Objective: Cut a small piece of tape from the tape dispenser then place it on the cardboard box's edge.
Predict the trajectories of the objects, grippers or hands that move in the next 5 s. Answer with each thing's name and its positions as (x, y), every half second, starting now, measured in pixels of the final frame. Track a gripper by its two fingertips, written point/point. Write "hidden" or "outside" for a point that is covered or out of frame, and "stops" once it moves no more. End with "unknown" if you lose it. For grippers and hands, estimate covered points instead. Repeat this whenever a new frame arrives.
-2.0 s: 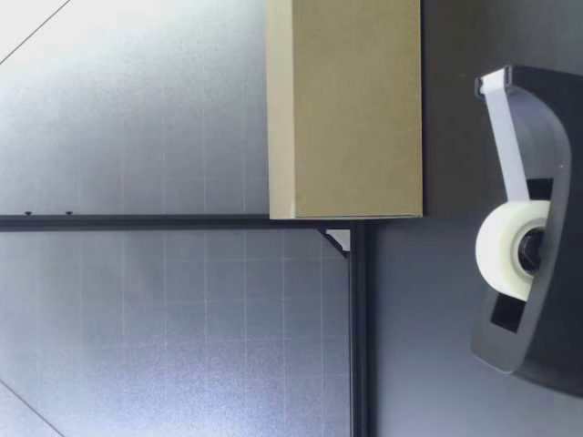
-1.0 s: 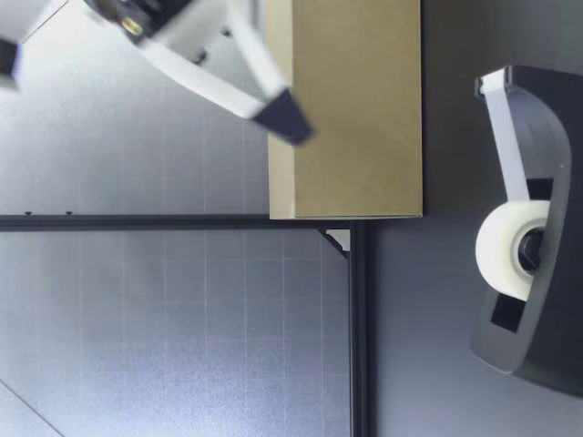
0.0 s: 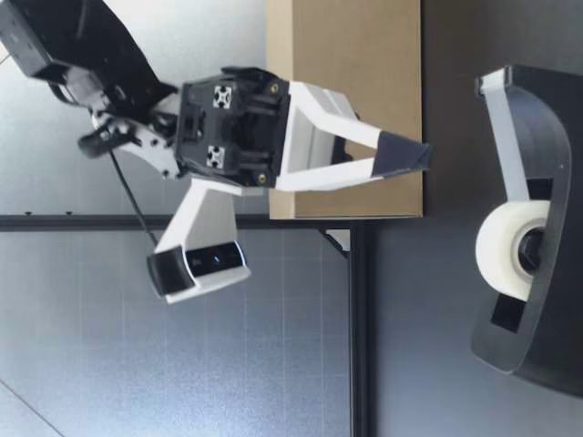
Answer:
small piece of translucent tape: (503, 130) (503, 130) (503, 130) (495, 129) (473, 127) (470, 59) (477, 30) (493, 27) (416, 76) (279, 159) (196, 212)
robot's left gripper: outside outside outside outside outside outside outside outside outside (180, 345)/(167, 356) (171, 292)/(157, 295)
robot's right gripper: (401, 162)/(404, 162) (434, 160)/(459, 155) (462, 152)/(489, 148) (476, 146)/(485, 145) (443, 148)/(445, 148) (434, 77)/(437, 78) (455, 49)/(457, 50) (518, 35)/(519, 35) (319, 95)/(319, 95) (180, 184)/(181, 184) (161, 228)/(162, 228)

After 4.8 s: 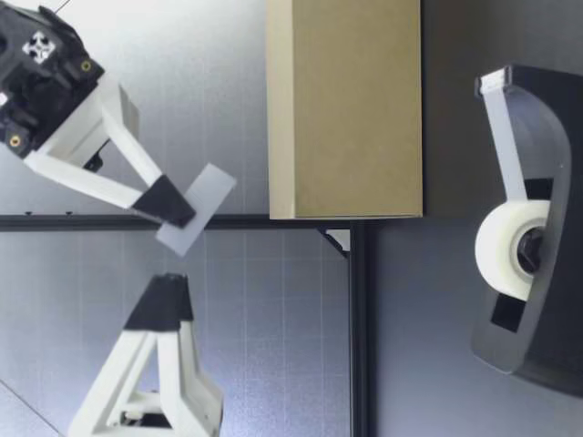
small piece of translucent tape: (196, 209) (196, 215) (195, 220) (195, 225) (197, 226) (200, 230) (212, 231) (256, 211) (274, 205) (287, 205) (293, 208)
robot's left gripper: (174, 302)/(161, 307) (170, 291)/(157, 295) (185, 288)/(173, 290) (185, 285)/(174, 285) (176, 283)/(176, 283) (177, 283)/(177, 283) (192, 278)/(192, 278) (244, 242)/(244, 242) (272, 243)/(272, 243) (283, 243)/(283, 243) (291, 246)/(291, 246)
robot's right gripper: (168, 214)/(169, 215) (159, 235)/(160, 235) (164, 232)/(165, 233) (166, 232)/(167, 233) (166, 232)/(167, 233) (183, 220)/(197, 225) (141, 140)/(149, 135) (168, 140)/(168, 138) (223, 178)/(223, 177) (264, 192)/(263, 192) (281, 202)/(281, 201)

